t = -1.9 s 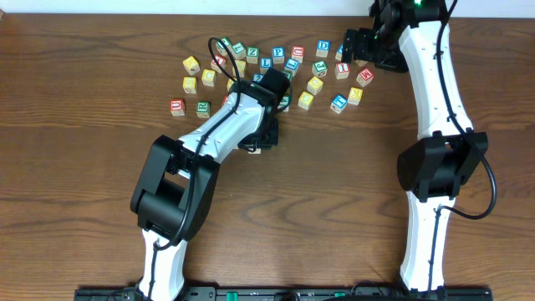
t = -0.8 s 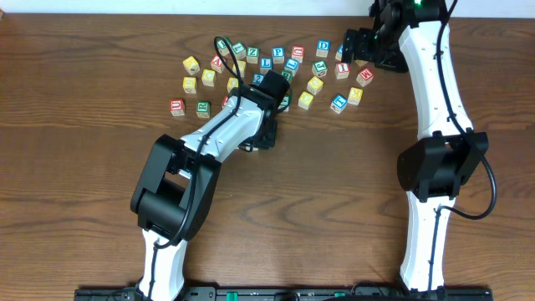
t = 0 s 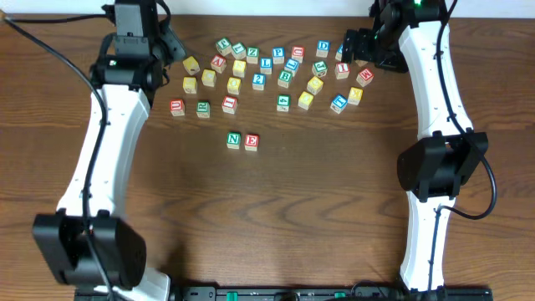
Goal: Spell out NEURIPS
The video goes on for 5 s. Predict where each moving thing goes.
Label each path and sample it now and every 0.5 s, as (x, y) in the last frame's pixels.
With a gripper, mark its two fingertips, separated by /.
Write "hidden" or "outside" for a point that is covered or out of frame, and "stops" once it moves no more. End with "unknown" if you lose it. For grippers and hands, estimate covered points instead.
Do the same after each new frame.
red U block: (177, 107) (177, 107) (177, 107) (178, 110) (196, 112) (223, 112) (258, 118) (276, 146) (270, 146) stops
robot's left gripper: (152, 42)/(171, 30) (162, 99)/(172, 84) (165, 109)/(174, 94) (173, 115)/(181, 100) (176, 112)/(182, 105) (174, 86)/(183, 81) (259, 110)/(269, 110) (279, 141)/(288, 142) (272, 140)/(282, 140) (267, 141)/(282, 141) (267, 140)/(282, 140)

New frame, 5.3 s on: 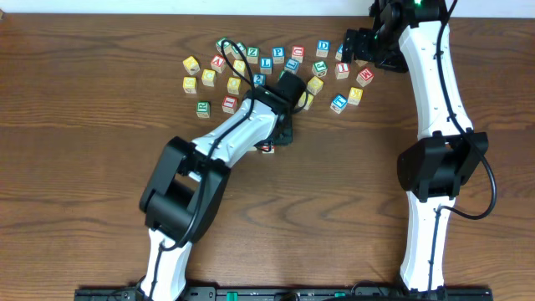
robot's left gripper: (268, 136)/(283, 136) (266, 109)/(283, 109) (209, 96)/(226, 93) (189, 93)/(205, 89) (188, 88)/(205, 84) stops

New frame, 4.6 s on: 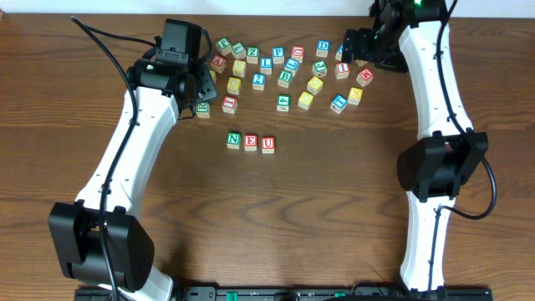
robot's left gripper: (189, 87)/(205, 83) (187, 89)/(204, 84) (160, 83)/(177, 78) (150, 86)/(167, 80) (150, 87)/(167, 81) (150, 88)/(168, 82) (160, 89)/(177, 84) (179, 93)/(194, 86) (194, 109)/(203, 93) (199, 106)/(207, 89) (205, 107)/(213, 91)
robot's right gripper: (344, 59)/(383, 67) (343, 55)/(382, 62) (325, 63)/(363, 65) (321, 47)/(360, 50) (336, 44)/(376, 50) (357, 50)/(398, 59) (356, 52)/(400, 61) (356, 53)/(400, 62) (357, 55)/(400, 64) stops

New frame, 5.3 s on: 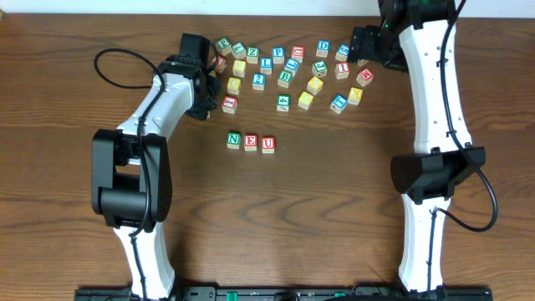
robot's left gripper: (205, 108)/(213, 92) (207, 103)/(213, 90) (203, 109)/(211, 93) (203, 109)/(212, 92) (206, 114)/(212, 103) (206, 111)/(212, 105) (205, 92)/(215, 90) (263, 114)/(274, 116) (288, 139)/(298, 141) (288, 145)/(298, 146) (286, 147)/(301, 148)
robot's right gripper: (356, 60)/(400, 68) (357, 60)/(400, 68) (357, 60)/(400, 68) (357, 60)/(400, 68) (357, 60)/(401, 68) (357, 60)/(400, 68) (361, 53)/(405, 61) (391, 49)/(435, 60) (399, 51)/(443, 65) stops

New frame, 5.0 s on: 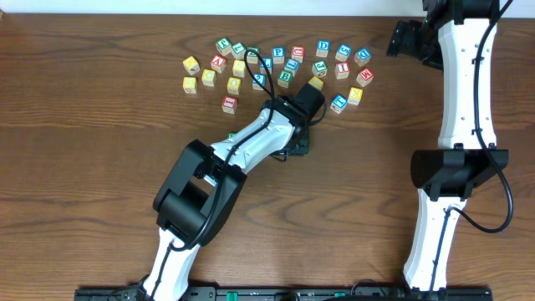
robot's left gripper: (286, 147)/(301, 148) (283, 151)/(298, 152) (286, 117)/(303, 120) (220, 101)/(240, 100) (171, 98)/(191, 93) (171, 93)/(191, 89) stops
robot's right gripper: (398, 54)/(442, 67) (398, 54)/(442, 67) (396, 54)/(440, 68) (379, 54)/(423, 66) (349, 52)/(393, 60) (343, 27)/(380, 32) (337, 56)/(361, 55) (333, 64)/(352, 63) (336, 66)/(349, 65) (337, 68)/(348, 66) (339, 70)/(345, 69)

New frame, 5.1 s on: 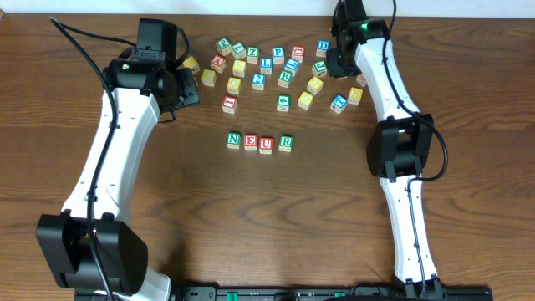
red I block: (341, 70) (349, 64) (335, 97) (312, 130) (301, 139) (299, 140) stops
robot's right gripper: (339, 70)/(345, 69) (352, 49)/(360, 48) (329, 99)/(336, 98) (302, 131)/(308, 130) (297, 142)/(304, 141) (295, 138)/(303, 137) (292, 144)/(306, 142) (291, 145)/(306, 143) (288, 142)/(302, 140) (287, 139)/(302, 137) (287, 104)/(306, 101)

